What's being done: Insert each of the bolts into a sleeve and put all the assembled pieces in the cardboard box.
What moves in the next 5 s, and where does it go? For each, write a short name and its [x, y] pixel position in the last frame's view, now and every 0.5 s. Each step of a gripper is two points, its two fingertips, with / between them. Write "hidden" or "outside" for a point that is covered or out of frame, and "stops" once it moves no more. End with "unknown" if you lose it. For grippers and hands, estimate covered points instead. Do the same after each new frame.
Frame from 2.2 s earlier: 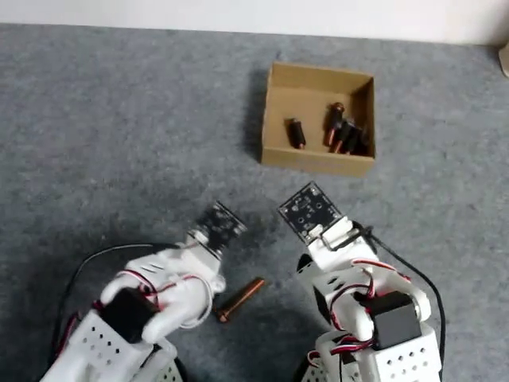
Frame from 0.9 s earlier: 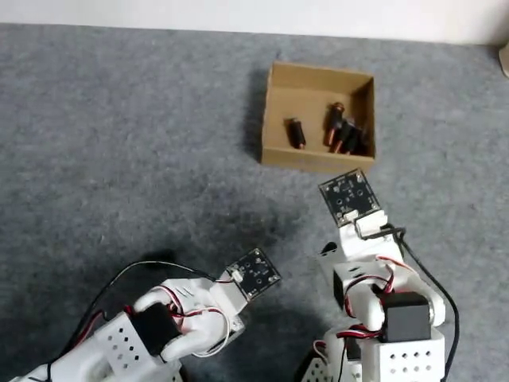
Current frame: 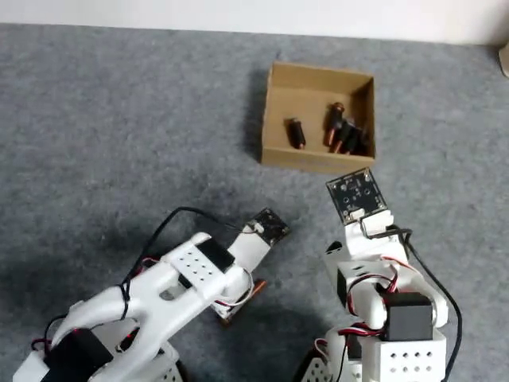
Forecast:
copper bolt: [243, 302] [250, 305] [255, 308] hidden hidden hidden hidden [195, 279] [195, 282] stops
left gripper: [223, 290]/[236, 310] [235, 294]/[251, 312] [243, 298]/[258, 314] [236, 309]/[250, 322] [230, 307]/[240, 318] [218, 284]/[224, 295] [201, 274]/[204, 286] [185, 269]/[184, 283] [184, 255]/[195, 264] [181, 257]/[201, 256] [172, 268]/[194, 258]

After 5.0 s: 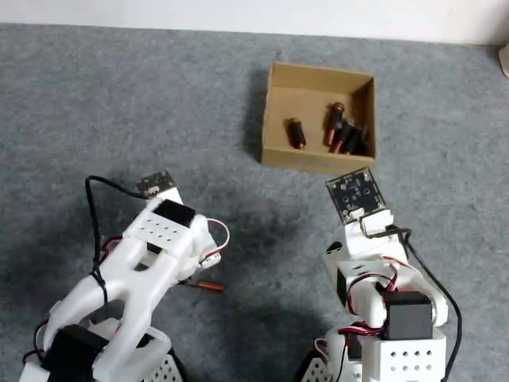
copper bolt: [196, 283] [196, 283] [196, 283] [191, 287] [184, 294] [177, 296] [179, 248] [167, 229] [148, 230] [143, 229] hidden
left gripper: [172, 269]/[194, 259] [174, 291]/[195, 270] [177, 301]/[194, 276] [175, 300]/[189, 279] [170, 298]/[182, 283] [165, 293]/[176, 283] [164, 244]/[175, 233] [157, 223]/[168, 220] [142, 224]/[155, 226] [91, 224]/[104, 224] [24, 225]/[37, 222]
right gripper: [336, 243]/[393, 227] [336, 243]/[393, 227] [336, 243]/[393, 227] [336, 243]/[393, 227] [336, 243]/[393, 227] [336, 243]/[393, 227] [336, 243]/[393, 227] [336, 243]/[393, 227] [317, 244]/[370, 219] [261, 254]/[299, 213] [189, 266]/[208, 212]

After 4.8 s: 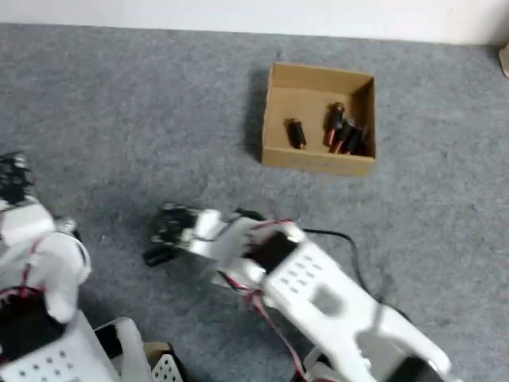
copper bolt: hidden hidden hidden hidden hidden hidden hidden [125, 174] [138, 151] [198, 157] [243, 166]
black sleeve: [159, 255] hidden hidden hidden hidden hidden hidden [204, 199] [253, 206] [268, 209] [270, 209]
left gripper: [38, 223]/[52, 220] [8, 228]/[20, 223] [9, 228]/[21, 223] [10, 228]/[21, 223] [10, 228]/[21, 223] [10, 228]/[21, 223] [10, 228]/[21, 223] [93, 179]/[107, 178] [121, 142]/[137, 135] [185, 145]/[199, 138] [232, 153]/[245, 147]
right gripper: [213, 265]/[239, 212] [161, 267]/[173, 212] [159, 265]/[167, 225] [158, 264]/[161, 238] [159, 258]/[160, 240] [162, 244]/[164, 227] [164, 230]/[169, 213] [191, 208]/[203, 196] [244, 213]/[262, 201] [259, 216]/[277, 205] [260, 216]/[279, 206]

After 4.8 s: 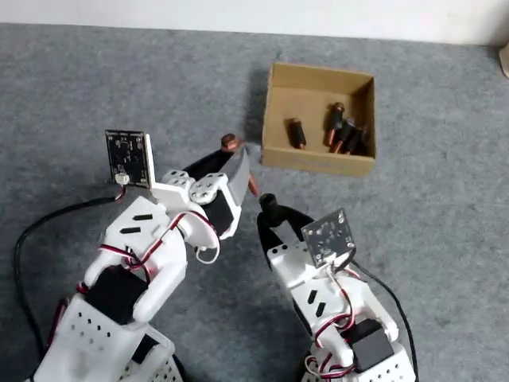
copper bolt: [242, 165] [246, 168] [238, 165] [253, 183] [248, 181] [247, 182] [253, 191] [266, 206] [269, 210] [284, 204] [302, 197]
black sleeve: [270, 209] [270, 208] [264, 214] [265, 214] [266, 213] [264, 214] [262, 216] [268, 213] [269, 213] [284, 207] [302, 199]
left gripper: [231, 152]/[244, 146] [234, 154]/[247, 149] [222, 156]/[236, 148] [239, 171]/[253, 165] [234, 168]/[248, 162] [234, 171]/[248, 164] [242, 180]/[256, 175] [257, 198]/[281, 202] [261, 203]/[299, 213] [234, 187]/[264, 194] [200, 167]/[218, 168]
right gripper: [261, 216]/[279, 206] [259, 216]/[278, 205] [254, 220]/[273, 210] [255, 220]/[274, 210] [256, 219]/[275, 209] [253, 221]/[272, 210] [251, 223]/[269, 211] [257, 219]/[276, 209] [258, 219]/[278, 208] [272, 210]/[293, 202] [291, 200]/[312, 193]

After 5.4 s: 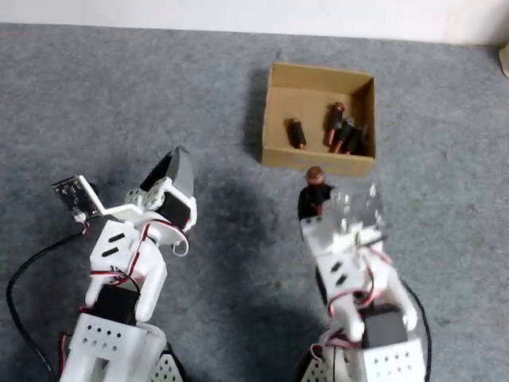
copper bolt: [317, 192] [324, 160] [328, 142] hidden hidden [319, 137] stops
black sleeve: [317, 193] hidden hidden hidden hidden [319, 140] stops
left gripper: [173, 151]/[181, 147] [172, 149]/[180, 145] [172, 147]/[180, 144] [177, 148]/[186, 145] [190, 151]/[199, 150] [208, 159]/[217, 159] [204, 189]/[216, 189] [171, 234]/[185, 233] [157, 259]/[168, 261] stops
right gripper: [305, 191]/[327, 186] [317, 152]/[335, 149] [321, 131]/[338, 130] [318, 130]/[342, 128] [338, 93]/[387, 90] [367, 74]/[447, 73] [391, 153]/[493, 155] [372, 260]/[460, 256] [333, 244]/[394, 239] [347, 236]/[404, 242] [352, 267]/[402, 275]

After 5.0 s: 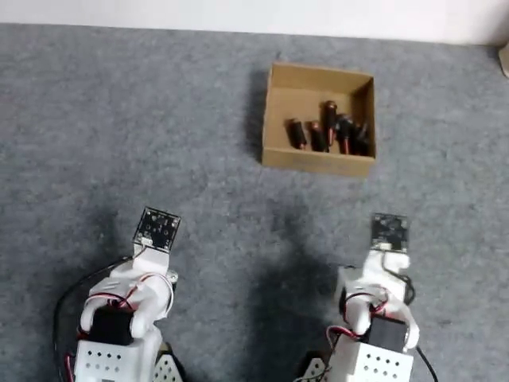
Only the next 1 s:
right gripper: [352, 267]/[402, 275] [355, 269]/[404, 280] [358, 272]/[406, 286]

